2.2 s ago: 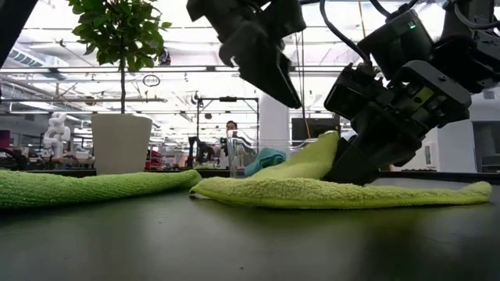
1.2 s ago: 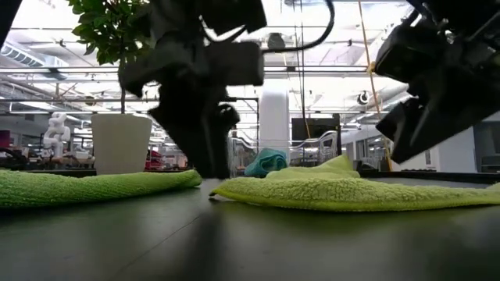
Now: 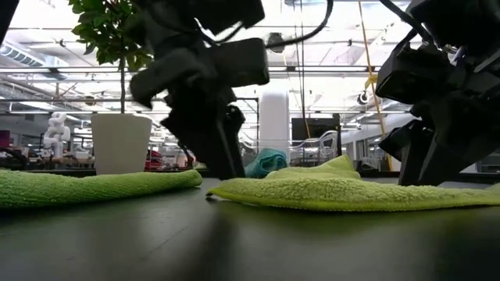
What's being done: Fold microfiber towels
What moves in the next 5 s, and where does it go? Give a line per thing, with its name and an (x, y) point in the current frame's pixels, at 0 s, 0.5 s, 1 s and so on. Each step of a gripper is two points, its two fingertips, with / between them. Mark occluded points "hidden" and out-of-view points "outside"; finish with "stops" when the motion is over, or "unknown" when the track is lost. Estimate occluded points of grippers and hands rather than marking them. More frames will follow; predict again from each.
lime green microfiber towel: (345, 190) (345, 190) (346, 191) (349, 192) (347, 181) (339, 154) (337, 150) (338, 156) (346, 157) (367, 180) (367, 180)
left gripper: (230, 184)/(245, 181) (214, 180)/(236, 163) (217, 186)/(238, 158) (237, 197)/(246, 173) (264, 160)/(268, 148) (324, 74)/(330, 60) (332, 67)/(339, 52) (340, 77)/(348, 62) (342, 69)/(351, 55) (311, 70)/(323, 66) (257, 61)/(263, 55)
right gripper: (419, 191)/(401, 188) (401, 188)/(386, 185) (389, 186)/(376, 183) (385, 186)/(373, 183) (375, 184)/(366, 181) (359, 180)/(353, 177) (374, 154)/(363, 120) (372, 116)/(367, 109) (378, 131)/(369, 122) (363, 159)/(355, 154) (360, 143)/(354, 139)

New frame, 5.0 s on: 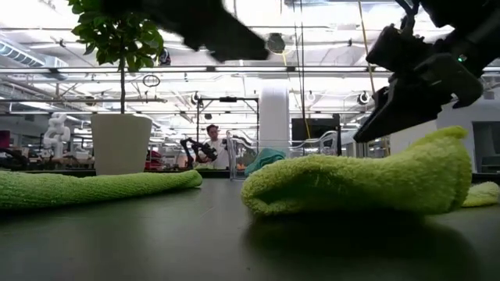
lime green microfiber towel: (367, 180) (367, 180) (367, 180) (365, 181) (365, 181) (367, 180) (367, 179) (350, 177) (333, 175) (323, 176) (325, 179)
left gripper: (262, 59)/(268, 53) (185, 86)/(189, 83) (152, 110)/(156, 106) (142, 120)/(148, 115) (141, 120)/(147, 114) (140, 120)/(145, 115) (138, 120)/(144, 116) (138, 120)/(144, 116) (138, 120)/(144, 116) (138, 121)/(143, 116) (134, 123)/(140, 118)
right gripper: (359, 142)/(354, 138) (366, 149)/(361, 146) (386, 169)/(378, 164) (390, 177)/(382, 172) (375, 171)/(368, 167) (349, 157)/(344, 153) (326, 144)/(321, 140) (315, 135)/(310, 131) (304, 126)/(299, 122) (307, 128)/(303, 125) (355, 154)/(349, 152)

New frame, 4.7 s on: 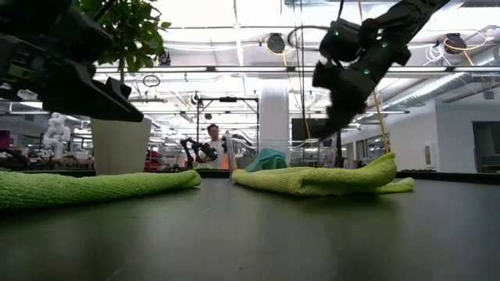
lime green microfiber towel: (325, 179) (325, 179) (325, 179) (325, 179) (328, 180) (318, 176) (311, 174) stops
left gripper: (137, 122)/(143, 117) (131, 124)/(137, 119) (120, 120)/(126, 115) (116, 118)/(123, 112) (117, 116)/(123, 110) (118, 112)/(125, 106) (117, 105)/(124, 99) (118, 96)/(125, 91) (139, 114)/(146, 109) (170, 177)/(177, 170) (203, 185)/(210, 178)
right gripper: (323, 140)/(319, 137) (383, 167)/(376, 165) (403, 182)/(397, 179) (401, 173)/(395, 172) (413, 184)/(402, 183) (404, 153)/(396, 148) (392, 134)/(386, 127) (382, 133)/(376, 127) (383, 127)/(377, 121) (379, 126)/(374, 120) (373, 125)/(368, 120)

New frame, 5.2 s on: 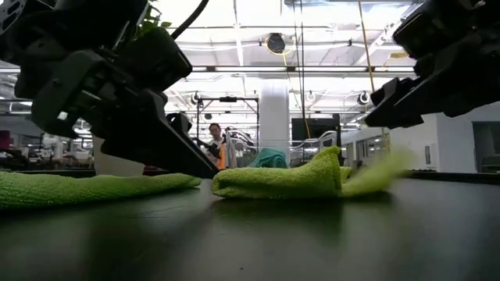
lime green microfiber towel: (311, 178) (315, 182) (315, 182) (315, 182) (315, 182) (310, 182) (312, 172) (315, 159) (318, 147) (317, 151) (321, 149)
left gripper: (212, 179)/(219, 173) (213, 177)/(220, 170) (222, 169)/(229, 163) (223, 169)/(230, 162) (223, 169)/(230, 162) (224, 167)/(231, 160) (234, 145)/(240, 144) (245, 117)/(250, 125) (257, 90)/(261, 105) (278, 89)/(280, 104) (288, 54)/(285, 74)
right gripper: (370, 126)/(365, 120) (423, 72)/(377, 94) (354, 148)/(316, 145) (322, 152)/(314, 147) (328, 180)/(328, 160) (307, 173)/(312, 156) (302, 135)/(307, 122) (302, 91)/(305, 81) (302, 48)/(303, 41) (292, 52)/(290, 45) (289, 50)/(285, 39)

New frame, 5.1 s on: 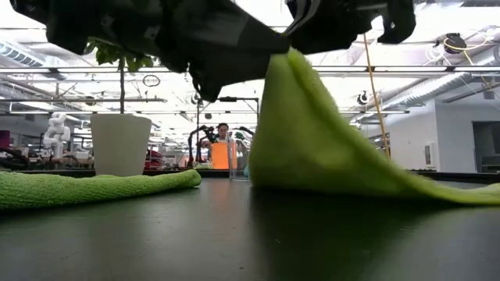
lime green microfiber towel: (322, 148) (314, 149) (312, 154) (318, 165) (322, 183) stops
left gripper: (290, 45)/(286, 66) (267, 114)/(266, 119) (245, 160)/(247, 155) (224, 173)/(231, 165) (226, 177)/(234, 169) (216, 184)/(223, 176) (211, 190)/(220, 182) stops
right gripper: (288, 48)/(284, 37) (299, 40)/(299, 30) (327, 40)/(323, 34) (384, 55)/(362, 55) (317, 105)/(307, 98) (338, 158)/(331, 154) (364, 172)/(357, 169) (359, 168)/(352, 165) (354, 164)/(347, 161) (357, 165)/(350, 163) (372, 175)/(364, 173)

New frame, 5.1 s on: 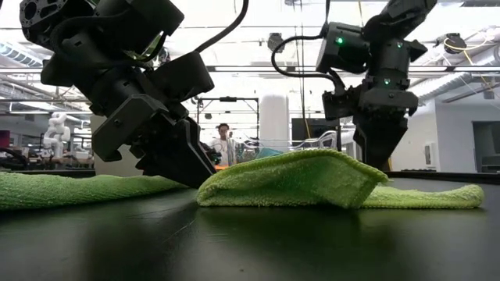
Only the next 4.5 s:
lime green microfiber towel: (322, 183) (322, 183) (322, 184) (330, 184) (342, 183) (350, 183) (355, 184) stops
right gripper: (374, 176)/(366, 174) (370, 176)/(363, 174) (367, 175)/(361, 173) (358, 161)/(352, 159) (351, 154)/(345, 152) (356, 162)/(351, 161) (357, 167)/(350, 166) (352, 156)/(339, 155) (364, 146)/(344, 143) (391, 172)/(359, 165)

